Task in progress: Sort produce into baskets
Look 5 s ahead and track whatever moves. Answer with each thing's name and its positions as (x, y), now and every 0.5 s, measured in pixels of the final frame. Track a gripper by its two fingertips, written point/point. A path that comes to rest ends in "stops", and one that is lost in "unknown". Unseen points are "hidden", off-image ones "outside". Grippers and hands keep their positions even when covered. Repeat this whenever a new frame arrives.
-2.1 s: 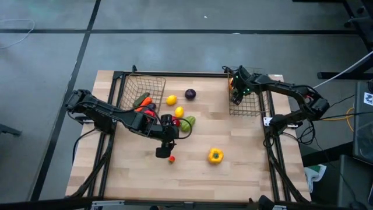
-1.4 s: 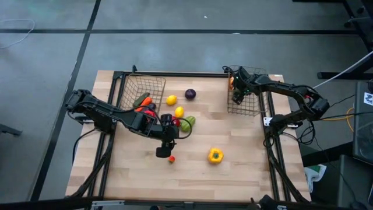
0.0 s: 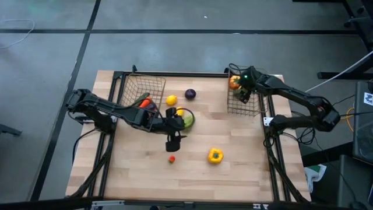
small red strawberry: (171, 159) (171, 159) (171, 159) hidden hidden hidden hidden hidden hidden hidden (215, 119)
robot's left gripper: (185, 125)/(186, 136) (188, 121)/(190, 132) (187, 129)/(188, 141) (183, 149)/(183, 160) (174, 154)/(173, 165) (173, 155)/(172, 165) (173, 154)/(172, 165) (173, 156)/(172, 162) (174, 155)/(174, 160) (197, 138)/(197, 143) (213, 121)/(214, 127)
robot's right gripper: (242, 92)/(249, 83) (239, 96)/(244, 87) (233, 106)/(235, 96) (225, 114)/(226, 104) (224, 124)/(224, 113) (225, 128)/(224, 117) (224, 127)/(224, 116) (223, 126)/(222, 115) (223, 126)/(222, 115) (217, 121)/(218, 113) (217, 120)/(219, 116)

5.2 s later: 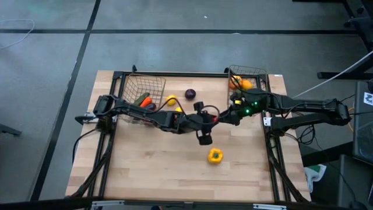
robot's left gripper: (217, 117)/(218, 123) (219, 115)/(220, 120) (219, 115)/(221, 120) (219, 115)/(220, 120) (218, 114)/(220, 120) (218, 109)/(220, 119) (213, 106)/(216, 115) stops
robot's right gripper: (217, 120)/(219, 116) (216, 119)/(217, 114) (212, 121)/(213, 117) (212, 120)/(213, 118) (212, 120)/(213, 118) (212, 115)/(213, 113) (216, 96)/(219, 94) (234, 83)/(238, 81) (243, 85)/(247, 83) stops

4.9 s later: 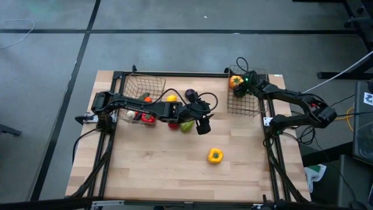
robot's left gripper: (210, 105)/(213, 114) (210, 105)/(213, 114) (209, 105)/(212, 114) (207, 102)/(210, 111) (195, 97)/(199, 105) (181, 105)/(184, 113) (181, 104)/(185, 112) (180, 101)/(185, 108) (174, 103)/(180, 109) (176, 104)/(184, 109) (175, 108)/(183, 113)
robot's right gripper: (241, 85)/(246, 84) (241, 85)/(246, 84) (241, 86)/(247, 84) (242, 78)/(249, 75) (237, 75)/(243, 71) (234, 78)/(239, 74) stops

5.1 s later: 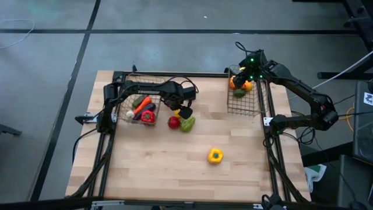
yellow lemon: (178, 113) (178, 113) (179, 113) (180, 113) (181, 113) (188, 108) (194, 103) (219, 90) (231, 91) (233, 98) (237, 102)
robot's left gripper: (174, 108)/(181, 114) (175, 109)/(183, 114) (176, 105)/(183, 110) (175, 109)/(183, 114) (180, 110)/(187, 115) (183, 111)/(188, 116) (194, 105)/(198, 109) (220, 86)/(224, 92) (234, 87)/(237, 93) (235, 96)/(239, 102) (235, 96)/(238, 102)
robot's right gripper: (234, 78)/(239, 74) (234, 78)/(239, 74) (234, 78)/(239, 74) (234, 78)/(239, 74) (234, 78)/(239, 74) (234, 79)/(239, 75) (239, 76)/(243, 70) (240, 85)/(244, 79) (241, 79)/(246, 73) stops

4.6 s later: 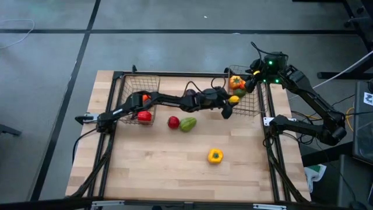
yellow lemon: (234, 100) (237, 103) (241, 106) (251, 102) stops
robot's left gripper: (235, 96)/(238, 103) (235, 96)/(238, 103) (235, 95)/(239, 103) (233, 88)/(238, 96) (213, 79)/(217, 88) (183, 81)/(188, 89) (171, 88)/(176, 95) (170, 93)/(174, 101) (170, 95)/(173, 103) (171, 96)/(172, 105) (170, 97)/(171, 106)

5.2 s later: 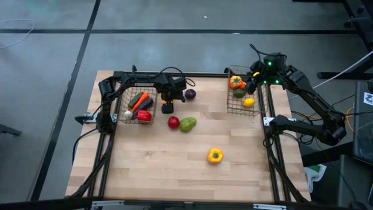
yellow lemon: (167, 100) (168, 100) hidden (201, 92) (223, 94) (233, 98) (233, 102) (238, 108) (243, 110) stops
robot's left gripper: (169, 98)/(169, 107) (171, 98)/(172, 105) (177, 97)/(178, 104) (200, 89)/(202, 97) (223, 88)/(225, 96) (234, 94)/(236, 102) (231, 94)/(234, 102) (230, 93)/(234, 102) (230, 92)/(234, 102) (226, 90)/(230, 100) (204, 80)/(210, 88)

